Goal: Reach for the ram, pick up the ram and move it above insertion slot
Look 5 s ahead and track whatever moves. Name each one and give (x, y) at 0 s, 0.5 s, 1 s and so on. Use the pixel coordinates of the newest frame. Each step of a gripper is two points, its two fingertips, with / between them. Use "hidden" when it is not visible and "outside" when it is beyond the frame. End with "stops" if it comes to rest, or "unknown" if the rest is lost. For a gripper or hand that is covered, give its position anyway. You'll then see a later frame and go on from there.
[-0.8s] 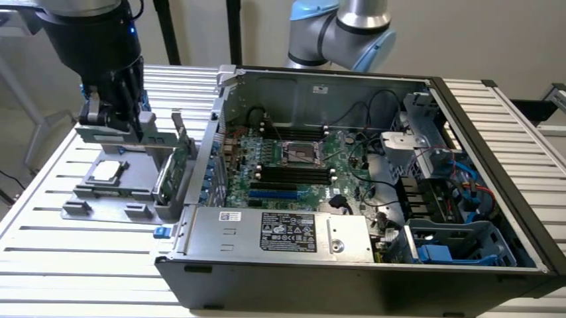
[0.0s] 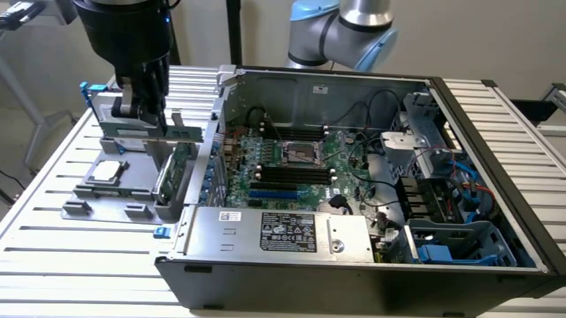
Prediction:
green RAM stick: (151, 133) (168, 132) (184, 132) (201, 132) (220, 132) (237, 132) (253, 132) (267, 131) (278, 128) (287, 124) (293, 120)
gripper: (159, 133)/(158, 135) (176, 133)/(175, 135) (193, 133)/(192, 135) (210, 133)/(210, 135) (227, 134)/(227, 136) (244, 134)/(244, 136) (260, 134)/(260, 136) (275, 134)/(275, 136) (286, 131)/(286, 133) (295, 127)/(295, 128) (301, 122)/(302, 124)

